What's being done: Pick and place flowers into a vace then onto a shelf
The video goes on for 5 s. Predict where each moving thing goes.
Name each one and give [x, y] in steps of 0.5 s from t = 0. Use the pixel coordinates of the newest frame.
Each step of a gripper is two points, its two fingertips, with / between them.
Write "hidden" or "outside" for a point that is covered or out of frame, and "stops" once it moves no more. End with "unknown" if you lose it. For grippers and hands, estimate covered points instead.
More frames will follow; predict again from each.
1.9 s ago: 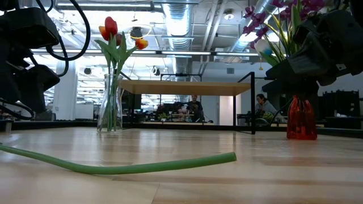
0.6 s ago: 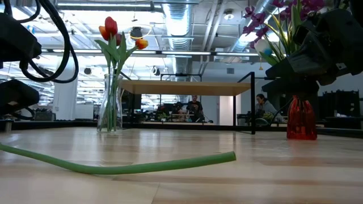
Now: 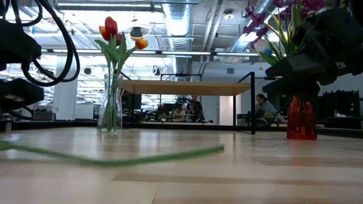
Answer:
dark tulip with green stem: [74, 159] hidden hidden [181, 10] hidden [133, 27] [127, 27] [118, 29] [112, 31] [111, 31] hidden
robot's left gripper: outside [56, 59]/[55, 59] outside outside outside outside outside outside outside outside outside
robot's right gripper: [265, 74]/[262, 90] [265, 75]/[262, 90] [266, 79]/[263, 93] [266, 80]/[264, 93] [263, 84]/[262, 96] [263, 91]/[263, 101] stops

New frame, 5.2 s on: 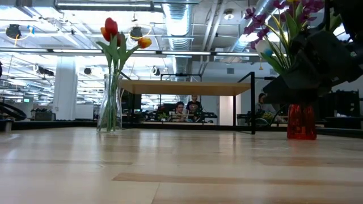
dark tulip with green stem: hidden hidden hidden hidden hidden hidden hidden [153, 10] [158, 8] [163, 11] [166, 14]
robot's right gripper: [263, 92]/[263, 101] [258, 45]/[253, 69] outside outside outside outside outside outside outside outside outside

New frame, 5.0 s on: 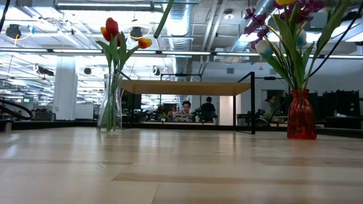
dark tulip with green stem: [166, 14] [165, 17] [164, 20] [164, 24] [168, 30] [166, 30] [165, 30] [166, 30] [167, 31] [170, 33] [161, 30]

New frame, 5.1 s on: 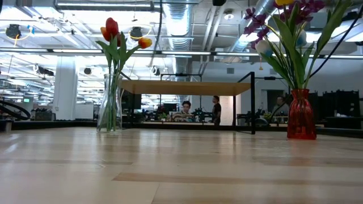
dark tulip with green stem: [159, 29] [115, 34] [112, 35] [111, 38] [110, 42] [108, 53] [107, 59] stops
robot's left gripper: outside outside outside outside outside [114, 21]/[114, 21] [111, 30]/[114, 28] [109, 33]/[115, 30] [94, 21]/[100, 18] [75, 2]/outside outside
robot's right gripper: outside outside outside outside outside outside outside outside outside [216, 6]/[204, 19] [332, 18]/[281, 46]

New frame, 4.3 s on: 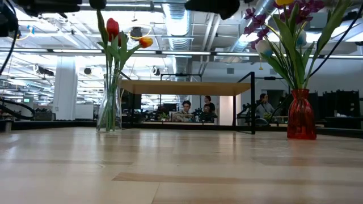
dark tulip with green stem: [106, 61] [106, 61] [106, 61] [106, 61] [106, 61] [106, 61] [106, 61] [107, 61] [115, 61] [120, 61] [120, 61]
dark tulip with green stem: hidden hidden hidden hidden hidden [303, 65] [266, 50] [204, 25] [181, 27] [166, 33] [149, 37]
robot's left gripper: [80, 8]/[83, 2] outside outside outside outside outside outside outside outside outside outside
robot's right gripper: outside/[186, 4] [280, 11]/[248, 32] outside/[333, 101] outside outside outside outside outside outside outside outside

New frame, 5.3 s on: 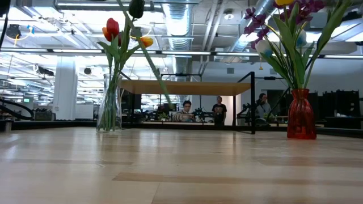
dark tulip with green stem: [138, 40] [140, 42] [142, 45] [118, 45] [94, 45] [94, 38] [99, 35] [106, 30] stops

